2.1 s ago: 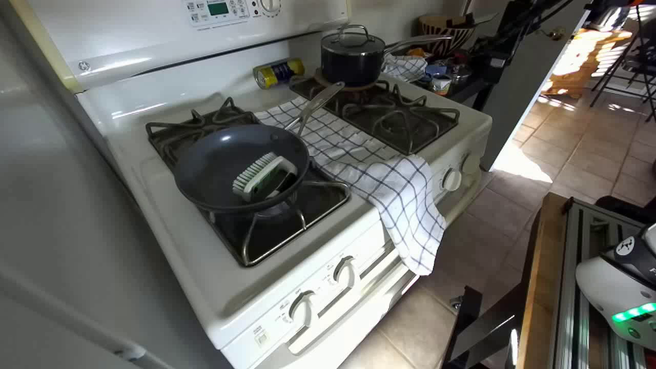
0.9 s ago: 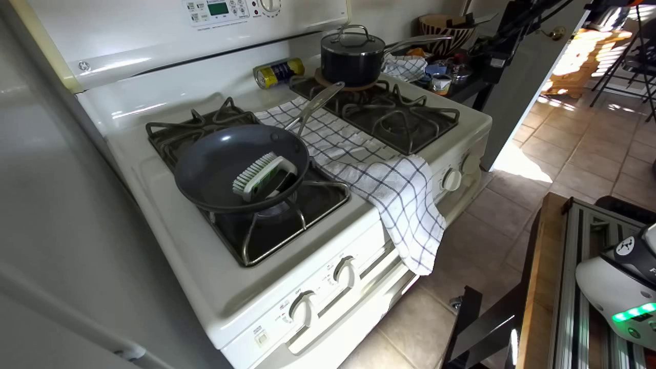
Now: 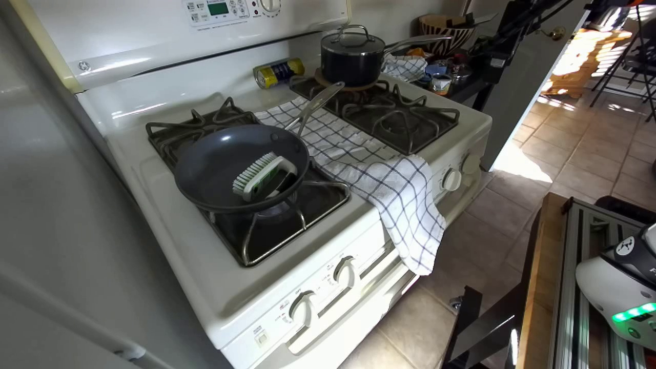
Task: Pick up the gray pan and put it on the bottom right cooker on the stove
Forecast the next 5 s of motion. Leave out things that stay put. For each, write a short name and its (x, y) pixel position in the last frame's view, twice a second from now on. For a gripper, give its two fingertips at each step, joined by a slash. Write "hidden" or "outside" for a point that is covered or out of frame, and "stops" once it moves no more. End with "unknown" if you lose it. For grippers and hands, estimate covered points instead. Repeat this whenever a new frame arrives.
gripper: (502, 65)/(491, 82) (485, 47)/(467, 61) (448, 35)/(420, 40) (444, 34)/(415, 39) (439, 56)/(398, 66) (414, 92)/(369, 105) (412, 102)/(366, 115) (383, 141)/(334, 149) (362, 146)/(312, 148) (353, 151)/(303, 150) (334, 160)/(288, 156)

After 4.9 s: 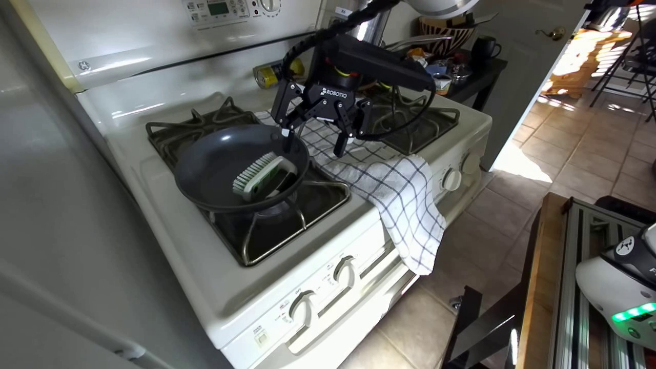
gray frying pan: (246, 164) (246, 164) (249, 166) (247, 165) (253, 146) (261, 126) (264, 113) (289, 109) (329, 111) (356, 108) (383, 105)
white and green scrub brush: (264, 177) (265, 177) (269, 177) (266, 173) (268, 153) (273, 132) (276, 119) (301, 114) (340, 116) (364, 112) (389, 109)
gripper: (335, 156)/(288, 152) (331, 165)/(294, 163) (315, 167)/(306, 166) (307, 170)/(305, 170) (311, 151)/(310, 151) (309, 135)/(307, 134) (305, 121)/(304, 120) (334, 121)/(333, 121) (378, 117)/(377, 116) (401, 106)/(400, 105) (424, 115)/(423, 114)

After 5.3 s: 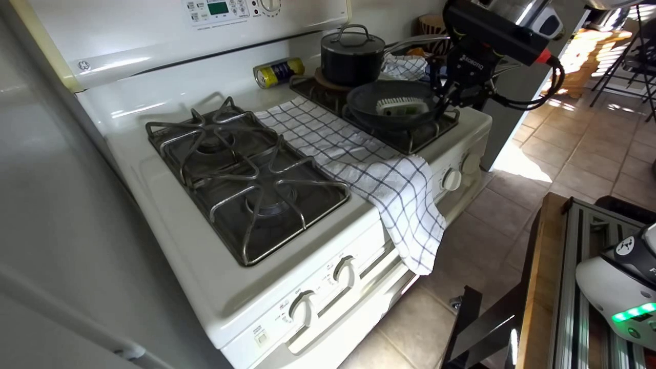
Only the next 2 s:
gray frying pan: (397, 104) (402, 98) (408, 92) stops
white and green scrub brush: (402, 108) (407, 103) stops

